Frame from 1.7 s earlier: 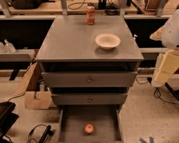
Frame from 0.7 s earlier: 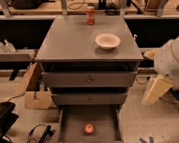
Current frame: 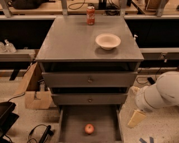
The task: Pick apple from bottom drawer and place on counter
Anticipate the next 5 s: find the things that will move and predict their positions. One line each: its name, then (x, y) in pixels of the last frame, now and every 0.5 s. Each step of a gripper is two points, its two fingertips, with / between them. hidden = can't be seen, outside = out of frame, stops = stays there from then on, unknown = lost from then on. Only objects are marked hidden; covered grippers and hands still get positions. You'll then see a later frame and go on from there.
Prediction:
robot gripper with yellow fingers: (131, 87)/(129, 127) (127, 85)/(123, 120) (122, 89)/(117, 122) (117, 95)/(112, 126) (111, 98)/(108, 127) (106, 105)/(105, 132) (102, 109)/(102, 135) (97, 113)/(97, 138) (94, 114)/(95, 138) (92, 115)/(92, 138) (89, 119)/(89, 137)

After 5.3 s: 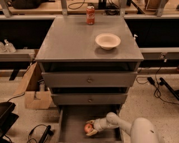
red apple: (89, 128) (90, 126) (93, 120) (90, 117) (90, 106) (92, 91) (95, 76) (93, 73) (91, 59) (87, 44) (79, 33)
robot gripper with yellow fingers: (87, 122)/(87, 135) (87, 121)/(87, 133) (90, 115)/(90, 127) (87, 111)/(87, 125) (87, 100)/(87, 114) (90, 84)/(88, 99) (92, 69)/(89, 83) (91, 65)/(88, 80) (89, 52)/(85, 67) (85, 37)/(81, 50) (78, 27)/(73, 38)

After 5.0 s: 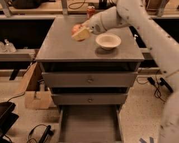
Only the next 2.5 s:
red apple: (79, 33) (71, 32) (69, 32) (71, 35) stops
robot gripper with yellow fingers: (78, 27)/(73, 38) (71, 27)/(66, 37) (68, 27)/(63, 36) (71, 29)/(66, 38) stops

